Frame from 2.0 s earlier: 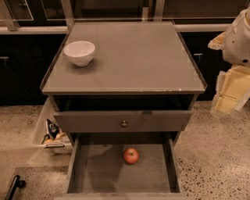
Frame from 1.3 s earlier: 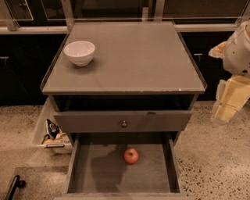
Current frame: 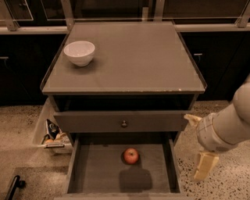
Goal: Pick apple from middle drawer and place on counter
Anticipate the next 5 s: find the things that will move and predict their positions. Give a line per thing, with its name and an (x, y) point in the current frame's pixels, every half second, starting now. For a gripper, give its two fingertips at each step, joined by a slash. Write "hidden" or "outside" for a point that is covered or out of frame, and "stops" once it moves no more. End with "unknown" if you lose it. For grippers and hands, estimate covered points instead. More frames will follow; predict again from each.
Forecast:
robot gripper with yellow fingers: (184, 116)/(194, 180) (179, 121)/(192, 185) (173, 124)/(186, 186) (166, 126)/(178, 185) (160, 126)/(171, 182) (158, 128)/(166, 183) (152, 130)/(157, 183) (148, 131)/(150, 182) (146, 131)/(148, 182) (144, 133)/(145, 182) (140, 137)/(140, 182)

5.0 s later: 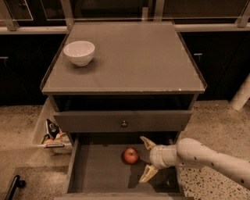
robot gripper with yellow fingers: (140, 137)/(140, 182) (136, 138)/(136, 181) (134, 139)/(133, 180) (133, 140)/(132, 179) (132, 140)/(131, 179) (130, 144)/(129, 173) (127, 149)/(126, 167) (128, 148)/(127, 167) (128, 148)/(127, 167) (129, 147)/(128, 167) (129, 146)/(129, 167)

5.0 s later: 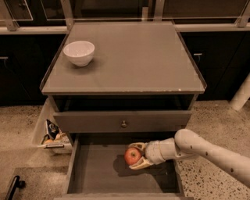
red apple: (133, 156) (133, 151) (137, 143) (148, 133) (148, 134) (148, 128) (149, 113) (156, 88) (157, 78) (154, 74) (152, 68)
robot gripper with yellow fingers: (129, 146)/(129, 167) (129, 140)/(130, 162) (132, 132)/(134, 155) (143, 122)/(144, 144) (143, 123)/(143, 145) (143, 116)/(144, 141) (142, 100)/(145, 128) (149, 74)/(152, 103) (150, 63)/(153, 93) (147, 60)/(151, 89) (146, 54)/(148, 82)

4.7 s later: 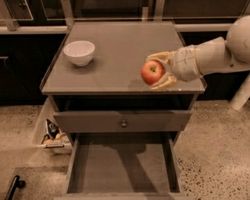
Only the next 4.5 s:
red apple: (153, 73) (151, 65) (149, 57) (148, 60) (148, 62) (148, 63) (148, 65) (148, 68) stops
robot gripper with yellow fingers: (146, 59)/(151, 88) (146, 52)/(147, 79) (145, 45)/(143, 71) (145, 48)/(142, 72) (145, 50)/(142, 73) (145, 52)/(142, 74) (145, 54)/(142, 76) (148, 49)/(145, 83) (153, 42)/(148, 87) (157, 36)/(152, 86)

